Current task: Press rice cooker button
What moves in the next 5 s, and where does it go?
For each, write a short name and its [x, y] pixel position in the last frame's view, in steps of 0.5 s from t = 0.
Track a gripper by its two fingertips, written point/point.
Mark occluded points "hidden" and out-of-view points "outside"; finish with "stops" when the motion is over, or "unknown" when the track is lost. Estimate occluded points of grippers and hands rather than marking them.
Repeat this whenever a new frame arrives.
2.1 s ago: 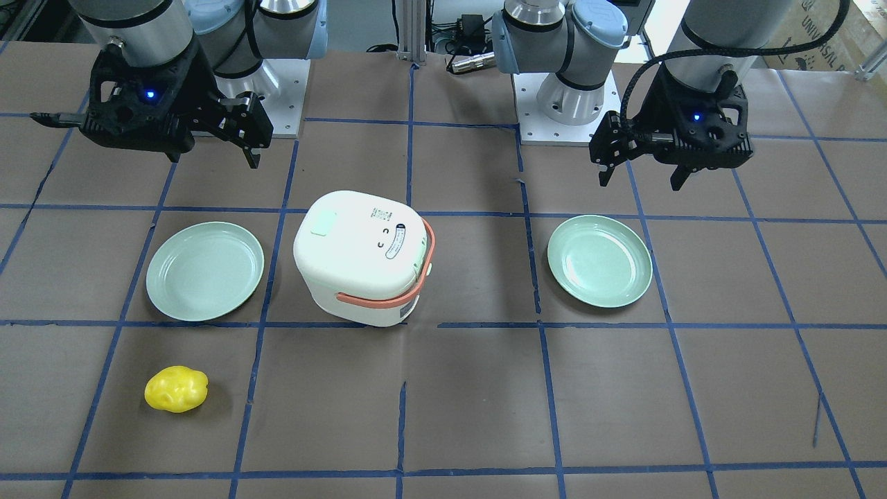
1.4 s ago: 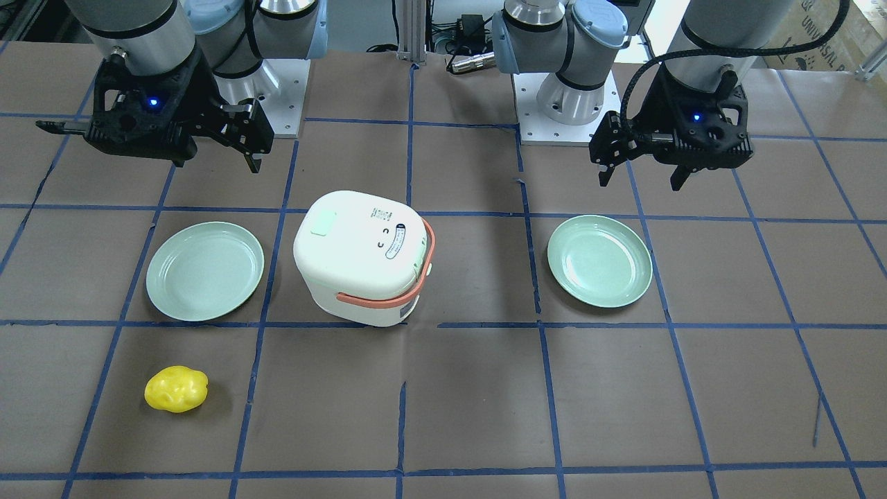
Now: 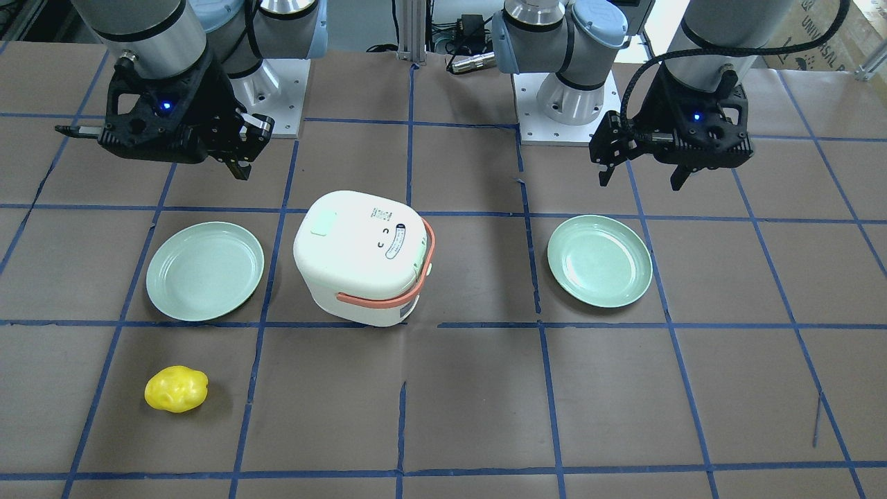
robot's right gripper: [248, 175]/[241, 175] [288, 189]/[287, 189] [305, 217]/[305, 217] [311, 220]/[311, 220] [323, 215]/[322, 215] [324, 220]/[323, 220] stops

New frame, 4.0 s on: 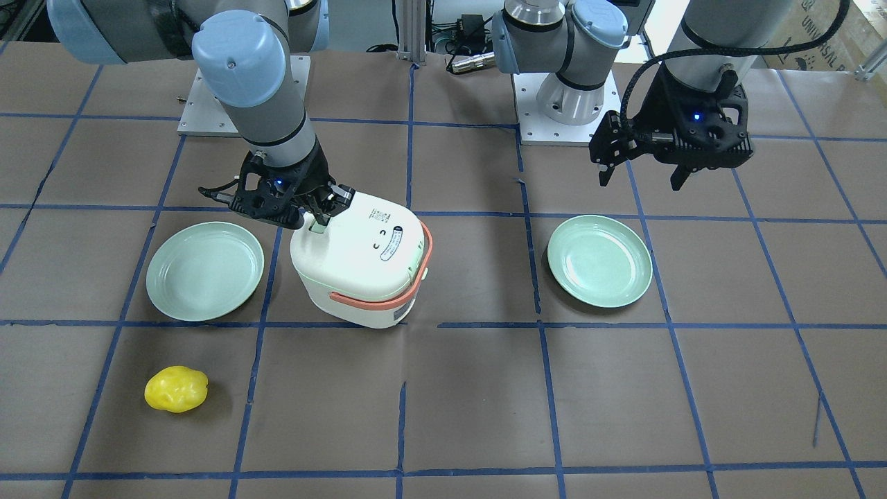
robot's right gripper: [323, 221]/[323, 221] [324, 223]/[323, 223] [324, 226]/[323, 226] [324, 227]/[324, 227] [324, 227]/[324, 227] [319, 225]/[319, 225] [300, 209]/[299, 209] [212, 189]/[205, 189] [196, 165]/[137, 165] [234, 174]/[159, 175] [223, 177]/[149, 170]

